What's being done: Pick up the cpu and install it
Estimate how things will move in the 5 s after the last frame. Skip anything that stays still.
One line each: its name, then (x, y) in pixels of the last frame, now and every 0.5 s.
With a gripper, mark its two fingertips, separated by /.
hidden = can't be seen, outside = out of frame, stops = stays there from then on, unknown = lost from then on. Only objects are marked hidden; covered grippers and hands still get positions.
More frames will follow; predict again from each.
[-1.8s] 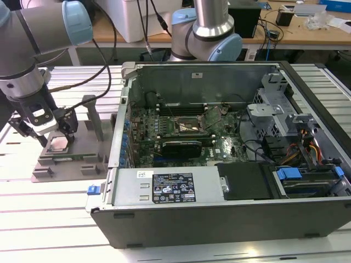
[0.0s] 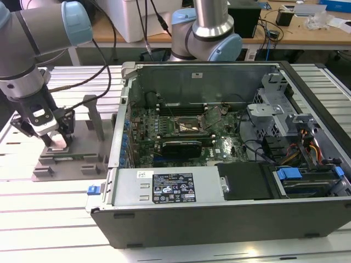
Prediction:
square silver CPU: (58, 143) (57, 138) (55, 133) (53, 128) (52, 123) (49, 118) (47, 114) (44, 109) (41, 104) (38, 99) (36, 93)
gripper: (67, 142)/(50, 144) (67, 135)/(49, 136) (65, 130)/(48, 132) (64, 127)/(46, 128) (61, 122)/(43, 123) (58, 116)/(40, 118) (56, 111)/(37, 112) (54, 107)/(35, 109) (52, 102)/(32, 103) (50, 97)/(29, 99) (48, 93)/(27, 94)

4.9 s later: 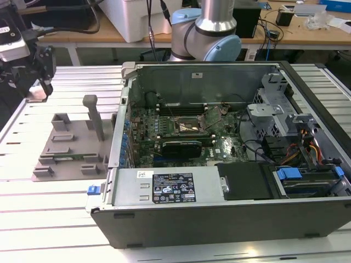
square silver CPU: (36, 94) (33, 89) (31, 83) (27, 77) (24, 70) (20, 64) (16, 57) (13, 52) (16, 48) (24, 45) (32, 42)
gripper: (48, 93)/(27, 95) (46, 88)/(24, 90) (43, 82)/(21, 84) (41, 77)/(18, 78) (37, 69)/(14, 70) (34, 62)/(10, 64) (30, 55)/(6, 57) (28, 49)/(3, 51) (23, 40)/outside (22, 37)/outside (29, 36)/(3, 37)

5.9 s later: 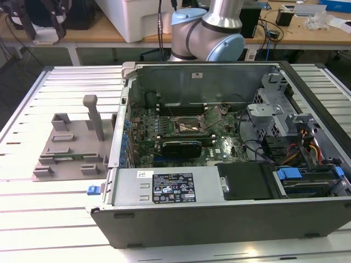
square silver CPU: (46, 36) (60, 37) (76, 37) (97, 38) (115, 41) (131, 46) (148, 50) (164, 55) (177, 60) (183, 64) (189, 68)
gripper: (61, 37)/(36, 37) (74, 37)/(49, 38) (89, 37)/(64, 38) (110, 38)/(85, 38) (129, 39)/(105, 39) (154, 41)/(131, 41) (168, 47)/(146, 47) (178, 54)/(157, 54) (186, 60)/(166, 60) (193, 65)/(174, 65) (199, 68)/(180, 68)

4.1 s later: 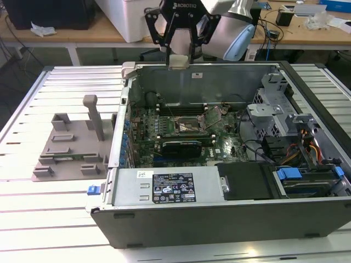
square silver CPU: (179, 62) (185, 65) (189, 68) (194, 72) (195, 76) (197, 80) (197, 84) (196, 88) (196, 92) (195, 97) (195, 99)
gripper: (188, 62)/(168, 62) (195, 66)/(175, 66) (200, 69)/(181, 69) (202, 72)/(184, 72) (204, 77)/(186, 77) (205, 81)/(187, 81) (205, 85)/(188, 85) (205, 88)/(187, 88) (204, 92)/(187, 93) (203, 96)/(186, 96) (203, 99)/(186, 99)

